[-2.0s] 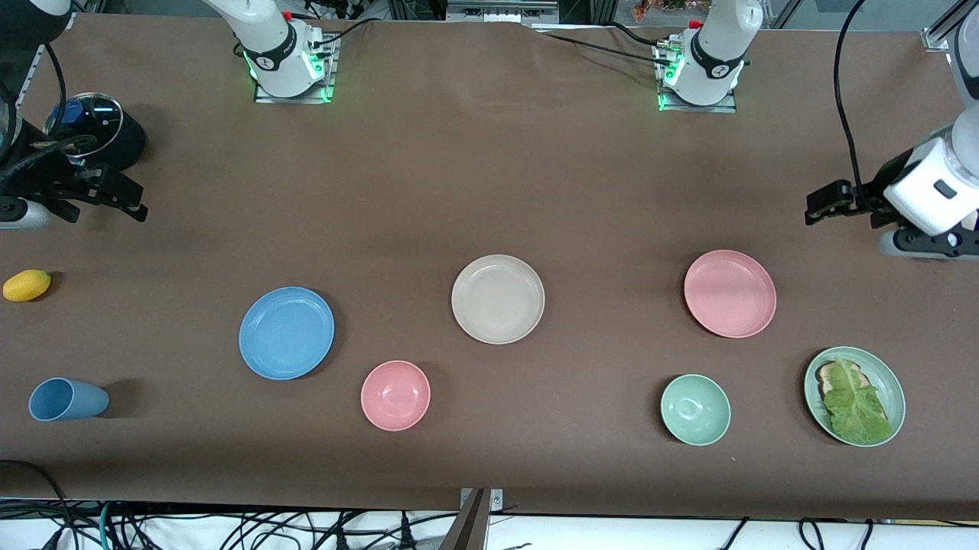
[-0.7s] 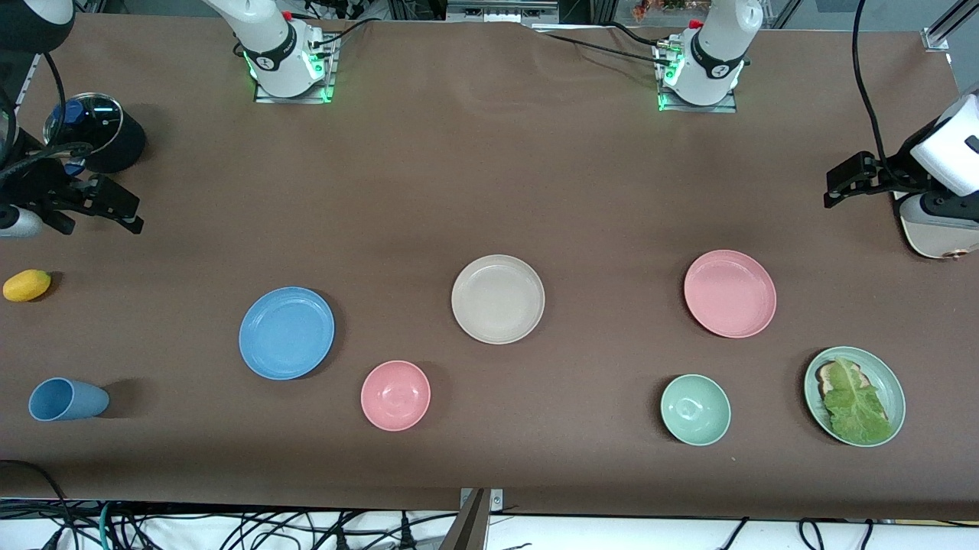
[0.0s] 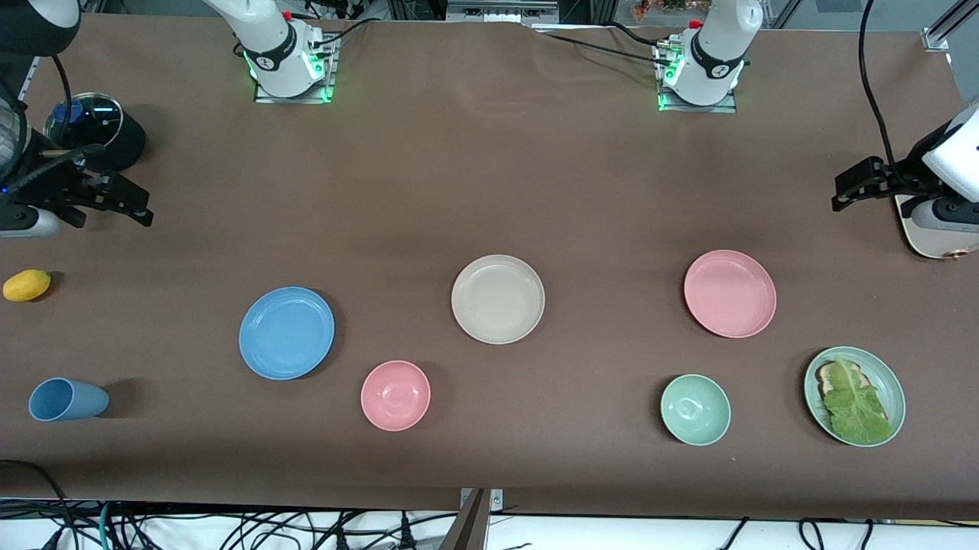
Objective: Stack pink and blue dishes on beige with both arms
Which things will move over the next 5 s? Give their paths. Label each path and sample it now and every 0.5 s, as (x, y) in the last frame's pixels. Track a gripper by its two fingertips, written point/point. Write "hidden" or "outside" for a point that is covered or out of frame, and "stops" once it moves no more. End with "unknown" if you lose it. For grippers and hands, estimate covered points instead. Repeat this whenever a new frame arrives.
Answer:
robot's left gripper: (837, 204)/(900, 211) (836, 206)/(899, 213) (834, 208)/(897, 215) (833, 209)/(895, 215) (830, 209)/(893, 216) (832, 212)/(895, 219) (833, 215)/(897, 222) (831, 217)/(895, 224) (831, 217)/(894, 225) (828, 220)/(891, 228) (812, 254)/(868, 258)
robot's right gripper: (86, 223)/(147, 222) (122, 258)/(178, 257) (135, 273)/(189, 272) (109, 242)/(167, 240) (108, 237)/(167, 236) (121, 244)/(178, 242) (130, 251)/(188, 248) (139, 282)/(192, 281) (171, 321)/(220, 320) (180, 329)/(228, 328) (192, 339)/(238, 339)

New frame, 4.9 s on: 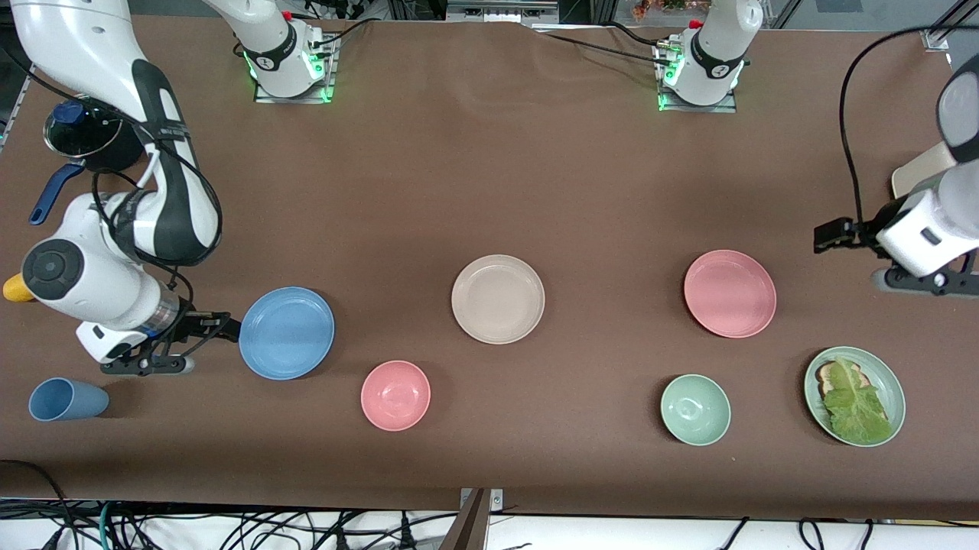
blue plate: (286, 333) (286, 333) (286, 333) (286, 333) (285, 332) (283, 331) (281, 330) (281, 319) (299, 311) (317, 303) (360, 298)
pink plate: (730, 293) (730, 293) (730, 293) (730, 293) (730, 291) (729, 285) (699, 286) (630, 288) (578, 293) (526, 299) (505, 300)
robot's left gripper: (817, 248)/(874, 253) (787, 279)/(835, 282) (781, 296)/(826, 298) (766, 286)/(806, 292) (764, 284)/(786, 288) (771, 287)/(774, 288) (757, 283)/(759, 284) (645, 263)/(647, 262) (569, 275)/(572, 275) (551, 290)/(556, 288) (542, 299)/(575, 290)
robot's right gripper: (188, 338)/(234, 337) (210, 340)/(252, 341) (219, 333)/(259, 334) (219, 328)/(255, 329) (229, 327)/(251, 327) (238, 329)/(241, 329) (229, 328)/(231, 328) (211, 309)/(213, 309) (212, 303)/(214, 303) (247, 300)/(250, 300) (314, 292)/(316, 292)

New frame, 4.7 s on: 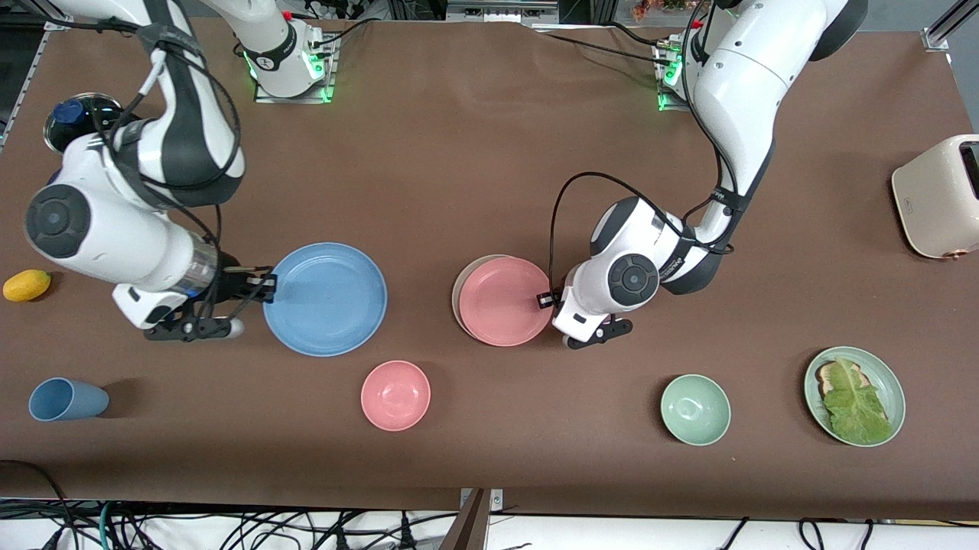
blue plate: (324, 299) (383, 298) (441, 296) (488, 295) (494, 296) stops
robot's left gripper: (549, 296)/(564, 292) (541, 300)/(581, 288) (590, 296)/(631, 285) (669, 308)/(710, 295) (747, 312)/(788, 300) (794, 299)/(843, 289) (820, 278)/(875, 272) (835, 238)/(897, 241) (835, 225)/(897, 229) stops
robot's right gripper: (267, 297)/(269, 297) (335, 292)/(338, 292) (401, 294)/(403, 294) (444, 276)/(446, 277) (444, 278)/(451, 280) (423, 289)/(445, 296) (254, 294)/(302, 305) (176, 232)/(230, 240) (154, 213)/(210, 215) (129, 207)/(187, 209) (105, 208)/(164, 211)

